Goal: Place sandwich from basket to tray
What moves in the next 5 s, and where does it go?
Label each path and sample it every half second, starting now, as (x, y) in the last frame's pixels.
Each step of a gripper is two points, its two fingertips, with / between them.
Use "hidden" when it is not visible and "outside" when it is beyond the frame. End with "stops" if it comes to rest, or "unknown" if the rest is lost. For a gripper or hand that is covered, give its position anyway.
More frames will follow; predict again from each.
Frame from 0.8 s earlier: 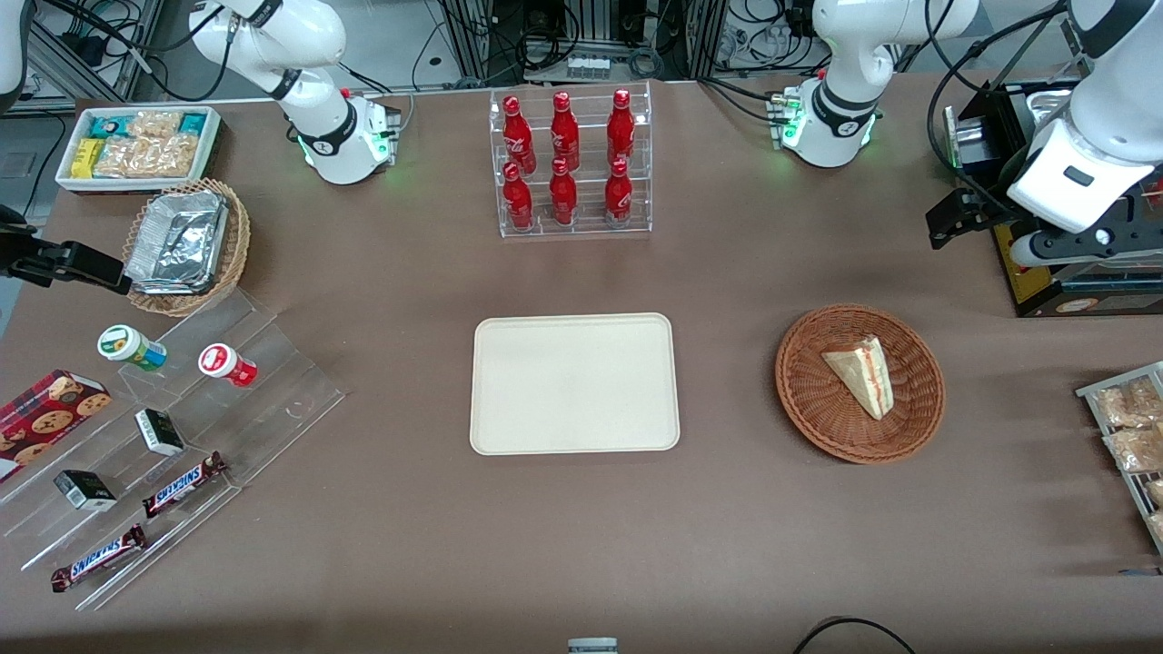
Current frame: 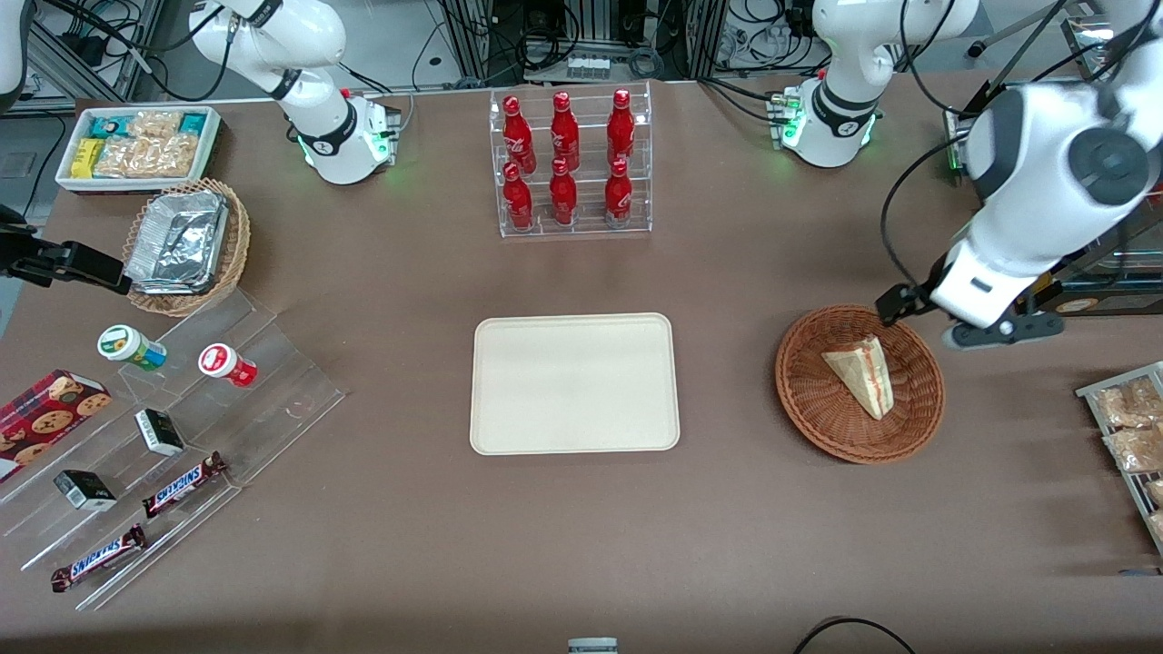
wrapped triangular sandwich: (863, 374) (863, 374) (863, 374) (857, 374) (850, 374) (818, 371) (745, 368) (670, 375) (638, 389) (633, 390) (623, 389)
gripper: (891, 320)/(952, 311) (882, 345)/(933, 327) (865, 364)/(909, 341) (857, 373)/(891, 350) (862, 366)/(875, 358) (822, 354)/(830, 350) (748, 340)/(757, 338) (670, 348)/(679, 347) (643, 368)/(652, 368) (640, 373)/(648, 373) (628, 372)/(637, 372)

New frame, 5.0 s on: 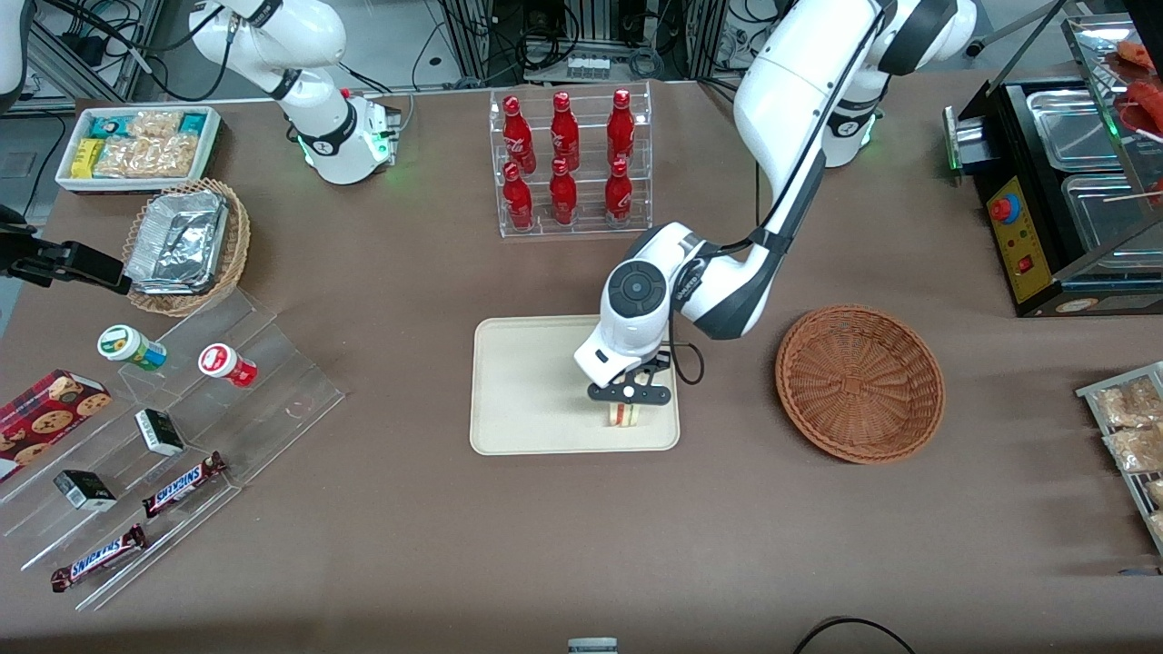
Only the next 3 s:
gripper: (629, 372)/(637, 372) (627, 370)/(636, 371) (602, 376)/(645, 377) (633, 389)/(687, 384) (720, 417)/(777, 404) (804, 397)/(865, 383) (885, 314)/(956, 310)

